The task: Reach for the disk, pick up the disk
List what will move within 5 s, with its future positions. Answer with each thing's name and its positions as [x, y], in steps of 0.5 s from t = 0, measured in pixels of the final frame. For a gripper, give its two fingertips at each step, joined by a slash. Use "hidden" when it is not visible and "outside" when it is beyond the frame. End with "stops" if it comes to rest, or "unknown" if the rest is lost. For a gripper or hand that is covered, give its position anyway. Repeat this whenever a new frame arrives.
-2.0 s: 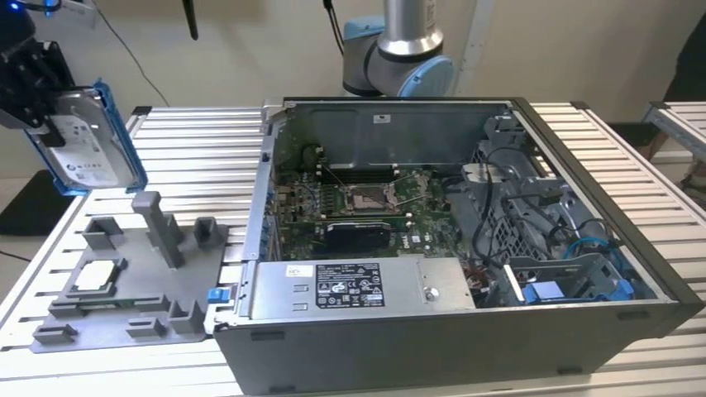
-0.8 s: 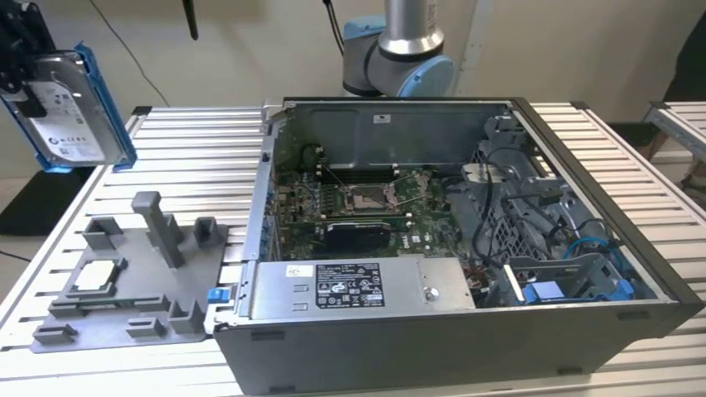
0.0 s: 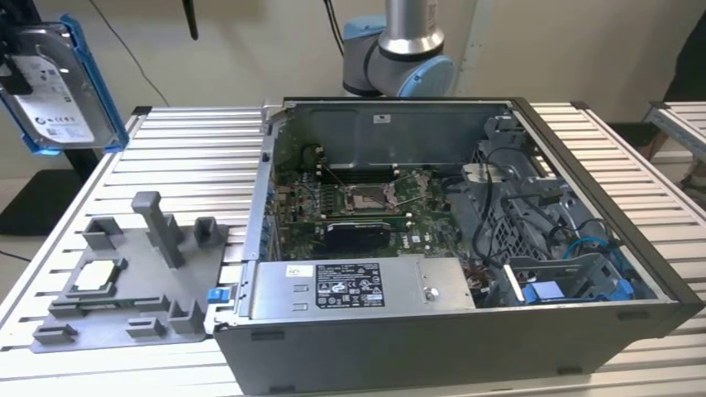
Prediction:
hard disk in blue caddy: [54, 85] [47, 73] [40, 60] [32, 48] [32, 44] [34, 42] [42, 41] [57, 41] [73, 41] [88, 41] [106, 41]
gripper: [32, 98]/[32, 98] [23, 85]/[23, 85] [14, 71]/[14, 71] [6, 58]/[6, 58] [3, 53]/[3, 53] [4, 53]/[4, 53] [16, 53]/[16, 53] [32, 52]/[32, 52] [48, 52]/[48, 52] [67, 51]/[67, 51] [84, 51]/[84, 51]

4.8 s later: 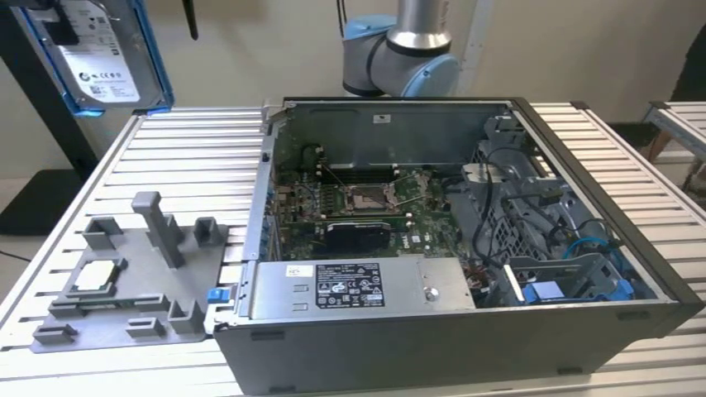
hard disk in blue caddy: [98, 41] [119, 41] [138, 41] [158, 41] [178, 40] [197, 40] [217, 40] [237, 40] [262, 39] [282, 39] [302, 38]
gripper: [77, 51]/[77, 51] [94, 50]/[94, 50] [114, 50]/[114, 50] [134, 49]/[134, 49] [156, 48]/[156, 48] [177, 48]/[177, 48] [199, 47]/[199, 47] [219, 46]/[219, 46] [241, 46]/[241, 46] [261, 45]/[261, 45] [282, 45]/[282, 45]

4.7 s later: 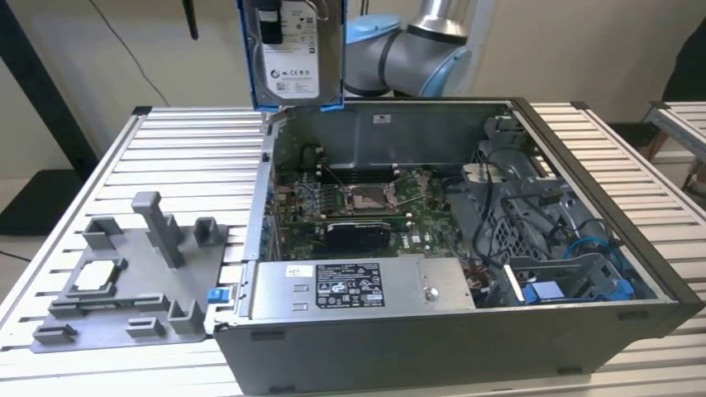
hard disk in blue caddy: [290, 39] [311, 38] [331, 38] [351, 38] [375, 37] [394, 37] [413, 37] [430, 36] [443, 36] stops
gripper: [269, 45]/[269, 45] [290, 44]/[290, 44] [310, 44]/[310, 44] [330, 43]/[330, 43] [350, 43]/[350, 43] [369, 42]/[369, 42] [387, 42]/[387, 42] [405, 41]/[405, 41] [419, 41]/[419, 41] stops

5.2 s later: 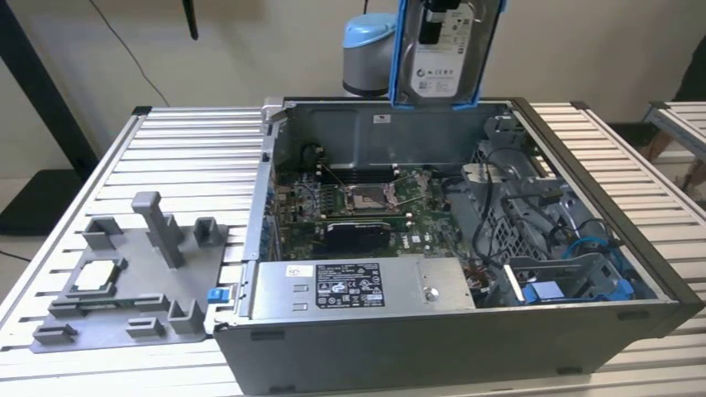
hard disk in blue caddy: [446, 37] [450, 41] [454, 47] [458, 54] [465, 63] [471, 72] [477, 80] [484, 90] [494, 103] [504, 116] [514, 127]
gripper: [421, 41]/[421, 41] [423, 45]/[423, 45] [426, 50]/[426, 50] [430, 56]/[430, 56] [434, 63]/[434, 63] [438, 71]/[438, 71] [443, 80]/[443, 80] [450, 92]/[450, 92] [457, 105]/[457, 105] [464, 118]/[464, 118] [474, 129]/[474, 129]

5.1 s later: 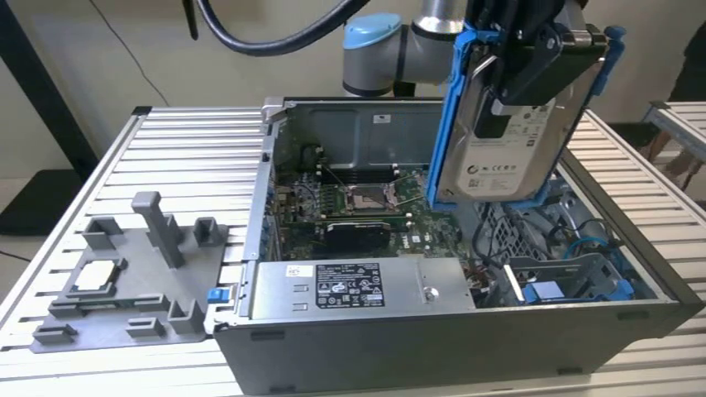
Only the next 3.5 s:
hard disk in blue caddy: [516, 129] [541, 135] [566, 140] [590, 146] [614, 148] [626, 155] [630, 163] [627, 173]
gripper: [478, 130]/[478, 130] [497, 138]/[497, 138] [523, 143]/[523, 143] [551, 146]/[551, 146] [577, 148]/[577, 148] [595, 152]/[595, 152] [598, 162]/[598, 162] [595, 172]/[595, 172]

